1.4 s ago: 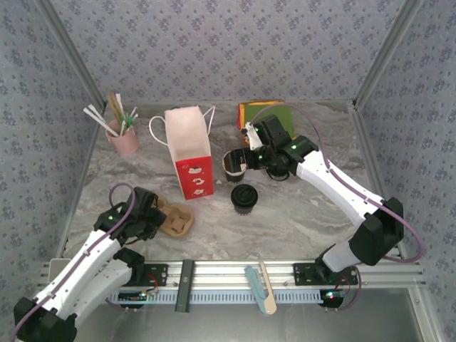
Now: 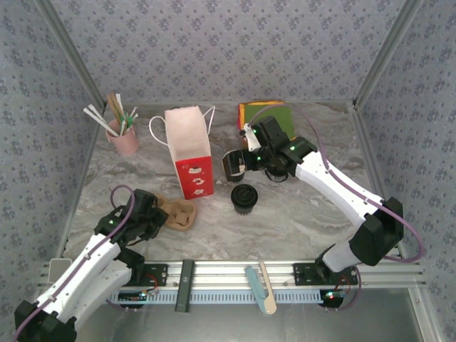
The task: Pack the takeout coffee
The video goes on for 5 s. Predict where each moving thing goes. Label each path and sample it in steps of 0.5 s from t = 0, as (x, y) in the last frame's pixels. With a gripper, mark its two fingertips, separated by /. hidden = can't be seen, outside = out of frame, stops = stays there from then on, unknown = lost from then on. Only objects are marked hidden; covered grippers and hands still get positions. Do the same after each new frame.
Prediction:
robot's left gripper: (161, 225)/(165, 218) (145, 219)/(154, 207) (140, 220)/(150, 208) (139, 233)/(150, 221) (142, 225)/(151, 214) (141, 223)/(151, 212) (142, 221)/(151, 211) (139, 215)/(149, 206) (139, 213)/(149, 203) (142, 212)/(152, 201) (154, 228)/(162, 218)
robot's right gripper: (226, 165)/(250, 161) (213, 178)/(227, 170) (191, 205)/(199, 197) (188, 211)/(195, 202) (183, 210)/(190, 201) (186, 207)/(192, 199) (185, 208)/(189, 204) (184, 209)/(189, 203) (185, 208)/(188, 205) stops

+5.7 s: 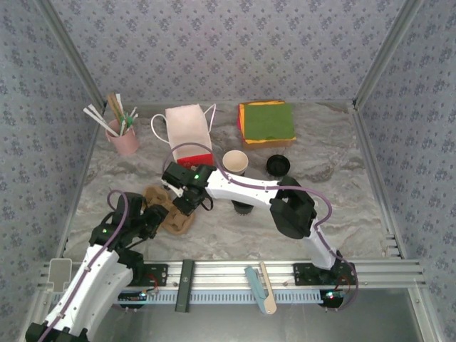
robot's left gripper: (161, 224)/(167, 214) (162, 222)/(167, 212) (161, 219)/(165, 210) (161, 220)/(166, 211) (161, 219)/(165, 212) (161, 220)/(165, 214) (161, 221)/(165, 215) (161, 219)/(165, 214) (162, 219)/(166, 214) (166, 217)/(169, 211) (166, 216)/(169, 210)

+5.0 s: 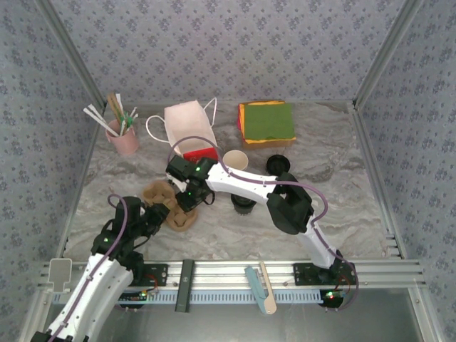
brown pulp cup carrier: (170, 204) (168, 202) (165, 199) (161, 195) (154, 184) (153, 183) (154, 183) (155, 180) (155, 176) (171, 143) (194, 115)
robot's left gripper: (166, 216)/(169, 210) (166, 216)/(167, 214) (163, 211)/(164, 210) (157, 208)/(158, 207) (150, 196)/(151, 195) (149, 196)/(150, 195) (149, 196)/(151, 196) (148, 197)/(153, 194) (130, 193)/(152, 181) (129, 177)/(151, 165) (144, 158)/(165, 145)
robot's right gripper: (186, 208)/(191, 204) (186, 207)/(191, 203) (182, 206)/(191, 199) (174, 193)/(187, 184) (174, 174)/(185, 167) (172, 185)/(181, 179) (171, 190)/(177, 187) (173, 191)/(175, 190) (175, 183)/(177, 182) (189, 157)/(192, 156) (210, 131)/(213, 130)

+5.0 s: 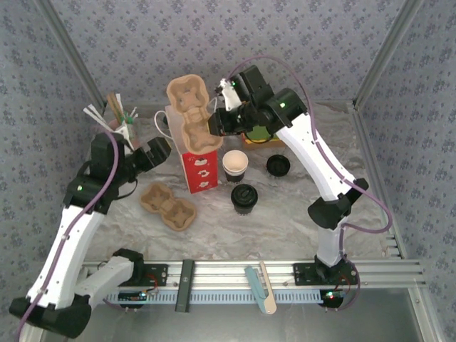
brown pulp cup carrier: (194, 115) (193, 113) (192, 111) (192, 114) (194, 118) (193, 119) (191, 121) (188, 124) (189, 127) (192, 132) (191, 133)
robot's left gripper: (144, 158)/(166, 145) (152, 135)/(164, 124) (164, 121)/(165, 120) (174, 126)/(175, 125) (174, 126)/(174, 125) (174, 126)/(174, 125) (174, 126)/(175, 126) (174, 126)/(174, 126) (172, 126)/(172, 126) (171, 127)/(172, 127) (171, 130)/(172, 130)
robot's right gripper: (210, 130)/(213, 130) (207, 127)/(210, 128) (204, 124)/(207, 125) (204, 130)/(207, 130) (208, 131)/(211, 131) (204, 132)/(208, 131) (204, 128)/(206, 128) (204, 130)/(205, 130) (209, 133)/(210, 132) (208, 138)/(209, 138) (206, 139)/(207, 139)

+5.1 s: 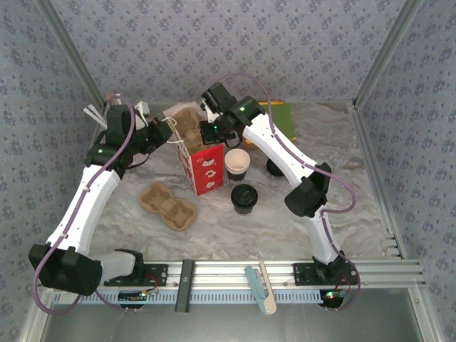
brown pulp cup carrier: (191, 133) (190, 134) (190, 134) (195, 135) (198, 136) (202, 154) stops
robot's right gripper: (206, 140)/(207, 139) (204, 140)/(205, 140) (205, 140)/(206, 140) (202, 141)/(211, 142) (201, 141)/(214, 142) (203, 140)/(217, 140) (202, 141)/(216, 140) (200, 141)/(213, 139) (199, 141)/(212, 139) (197, 140)/(210, 138) (204, 126)/(218, 123)

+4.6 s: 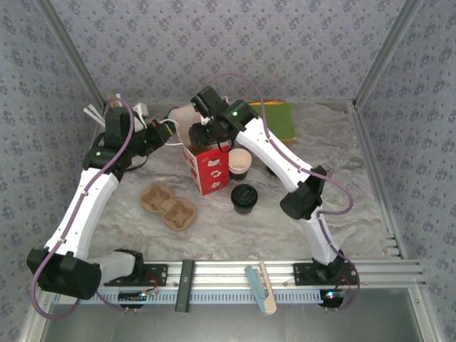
red and white paper bag: (202, 148) (202, 147) (202, 148) (199, 150) (196, 152) stops
robot's left gripper: (169, 132)/(169, 131) (168, 133)/(168, 133) (170, 134)/(170, 134) (162, 137)/(162, 137) (158, 144)/(158, 144) (157, 145)/(157, 145) (157, 145)/(157, 145) (159, 144)/(159, 144) (160, 144)/(161, 144) (162, 145)/(165, 143) (163, 143)/(168, 140)
robot's right gripper: (196, 140)/(209, 137) (208, 124)/(222, 121) (198, 128)/(203, 127) (203, 137)/(208, 136) (200, 139)/(205, 138) (208, 140)/(213, 139) (196, 145)/(202, 143) (192, 137)/(199, 135) (192, 136)/(200, 133) (193, 129)/(203, 126) (196, 127)/(207, 124)

